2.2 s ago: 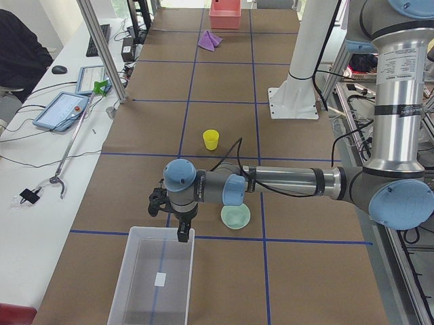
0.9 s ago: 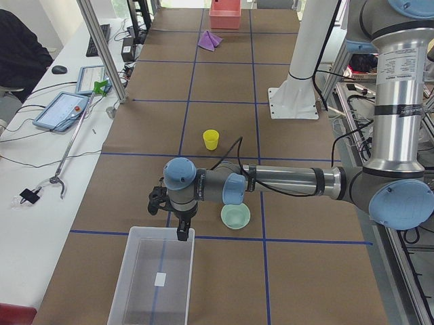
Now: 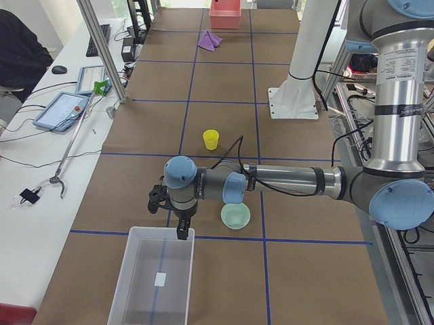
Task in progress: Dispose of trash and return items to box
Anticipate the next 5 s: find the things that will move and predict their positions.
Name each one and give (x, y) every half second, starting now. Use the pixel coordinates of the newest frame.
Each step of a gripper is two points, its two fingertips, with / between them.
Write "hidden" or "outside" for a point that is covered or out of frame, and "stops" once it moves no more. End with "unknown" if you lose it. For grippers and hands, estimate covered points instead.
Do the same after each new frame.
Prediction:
pale green bowl: (235, 215) (235, 215) (235, 215) (235, 215) (235, 215) hidden hidden hidden hidden (220, 187) hidden
left gripper: (182, 239)/(183, 234) (202, 241)/(203, 232) (222, 242)/(222, 229) (235, 243)/(234, 228) (239, 243)/(237, 228) (236, 240)/(235, 228) (233, 236)/(232, 227) (230, 231)/(230, 224) (227, 218)/(227, 212) (222, 207)/(222, 203) (198, 238)/(198, 233)
right gripper: outside outside outside outside outside outside outside (216, 6)/(216, 4) (217, 11)/(217, 8) (217, 16)/(217, 13) (213, 26)/(213, 23)

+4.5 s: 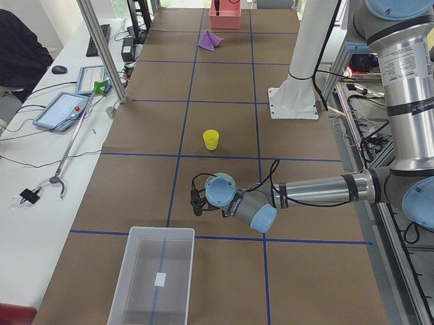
pale green bowl: (220, 187) hidden hidden hidden hidden hidden hidden hidden (164, 267) stops
purple cloth: (210, 41) (210, 41) (210, 41) (208, 39) (206, 37) (203, 27) (204, 16) (207, 6) (212, 1) (219, 1) (222, 5)
left gripper: (224, 205)/(224, 201) (199, 236)/(199, 232) (175, 266)/(175, 262) (167, 283)/(167, 278) (162, 296)/(163, 292) (161, 291)/(162, 287) (168, 285)/(166, 275) (164, 279)/(164, 265) (160, 255)/(161, 240) (159, 202)/(160, 191) (173, 176)/(175, 167)
right gripper: (218, 16)/(218, 13) (213, 25)/(213, 22) (208, 35)/(208, 32) (207, 34)/(207, 32) (206, 32)/(206, 30) (203, 21)/(203, 19) (204, 10)/(204, 8) outside outside outside outside

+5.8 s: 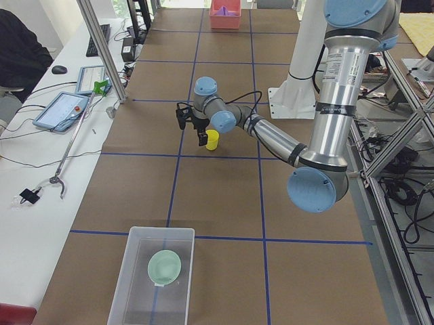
yellow cup: (211, 139) (211, 139) (211, 139) (211, 139) (207, 140) (195, 151) (172, 199) (154, 236) hidden hidden hidden
left gripper: (202, 146)/(205, 140) (206, 145)/(210, 141) (210, 145)/(214, 142) (214, 144)/(218, 142) (211, 144)/(214, 143) (198, 157)/(201, 155) (170, 214)/(173, 212) (147, 259)/(151, 256) outside outside outside

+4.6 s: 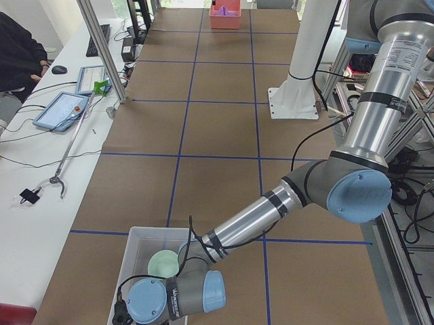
left gripper: outside outside outside (143, 308)/(147, 302) (140, 251)/(142, 244) (143, 215)/(145, 208) (157, 215)/(158, 210) (167, 225)/(168, 220) (176, 233)/(177, 229) (181, 239)/(182, 234) (182, 241)/(182, 236)
right gripper: (214, 5)/(214, 3) (214, 5)/(214, 3) (214, 5)/(214, 3) (215, 6)/(215, 3) (216, 6)/(216, 4) (218, 6)/(218, 4) (220, 6)/(220, 4) (221, 4)/(221, 2) stops

